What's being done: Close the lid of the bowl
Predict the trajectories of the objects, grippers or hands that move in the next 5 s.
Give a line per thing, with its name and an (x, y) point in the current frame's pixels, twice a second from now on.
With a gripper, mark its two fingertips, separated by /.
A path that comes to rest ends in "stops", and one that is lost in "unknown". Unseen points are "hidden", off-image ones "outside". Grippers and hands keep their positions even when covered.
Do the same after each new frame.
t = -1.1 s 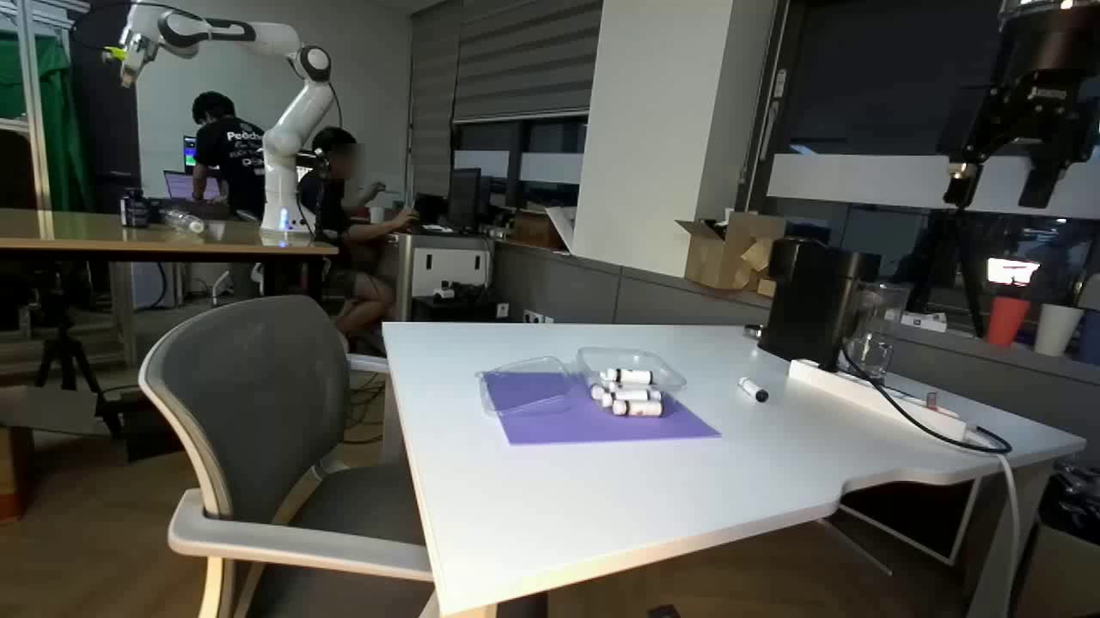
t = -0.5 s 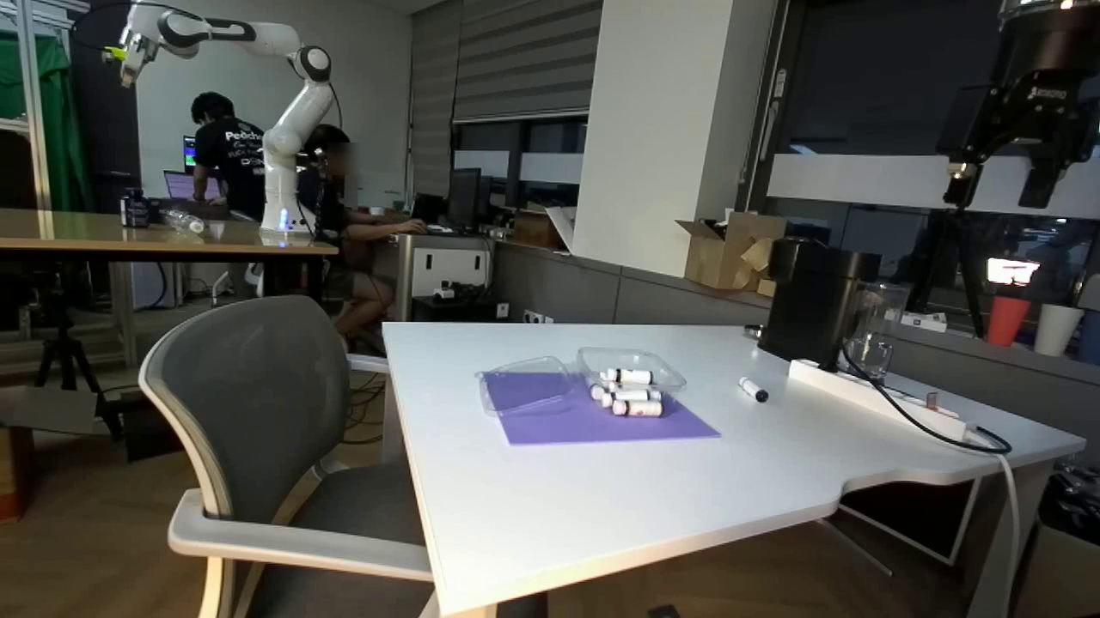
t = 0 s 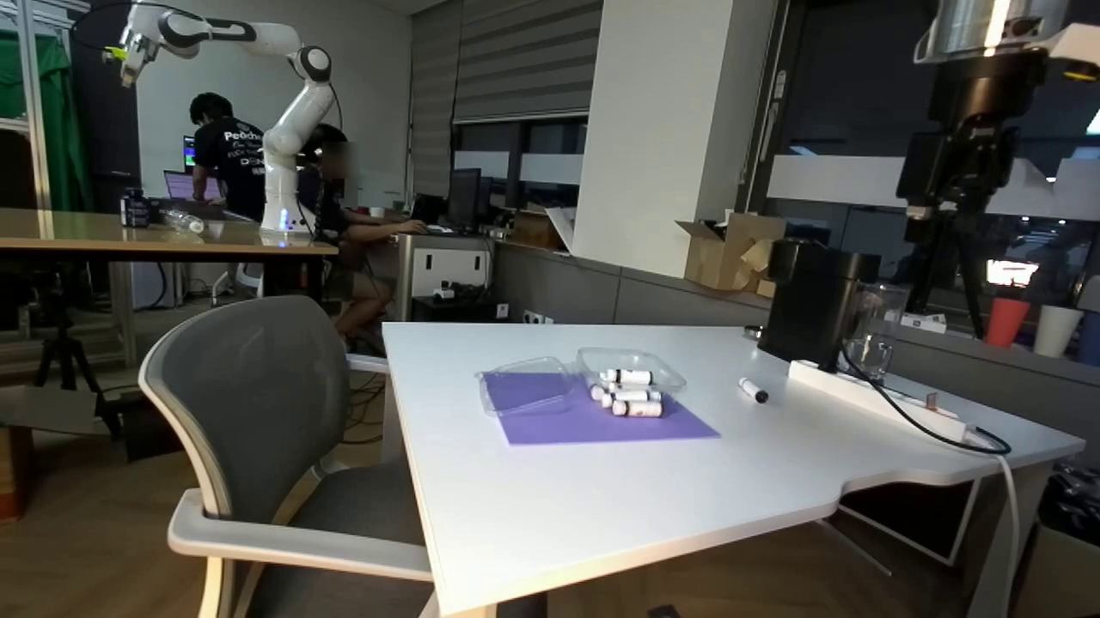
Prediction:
gripper: (960, 226)/(917, 238) (791, 281)/(777, 318) (698, 294)/(707, 348) (690, 291)/(699, 345) (668, 287)/(687, 342) (599, 338)/(626, 392) (543, 364)/(568, 417) (515, 356)/(540, 410) (500, 344)/(528, 396) (516, 365)/(539, 419) (518, 360)/(542, 412)

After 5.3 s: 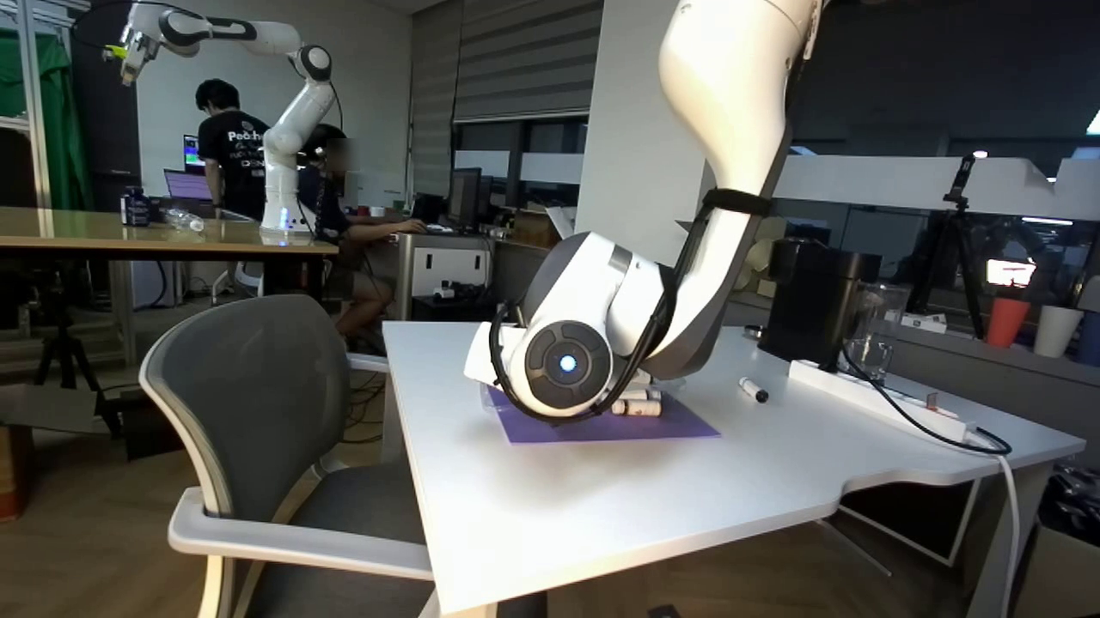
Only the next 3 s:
clear plastic lid: (526, 385) (558, 370) (590, 355) (618, 348) (627, 362) stops
gripper: (518, 351)/(543, 402) (516, 315)/(541, 364) (534, 273)/(557, 322) (639, 286)/(658, 336) (724, 273)/(728, 321) (750, 255)/(735, 291) (756, 281)/(722, 298)

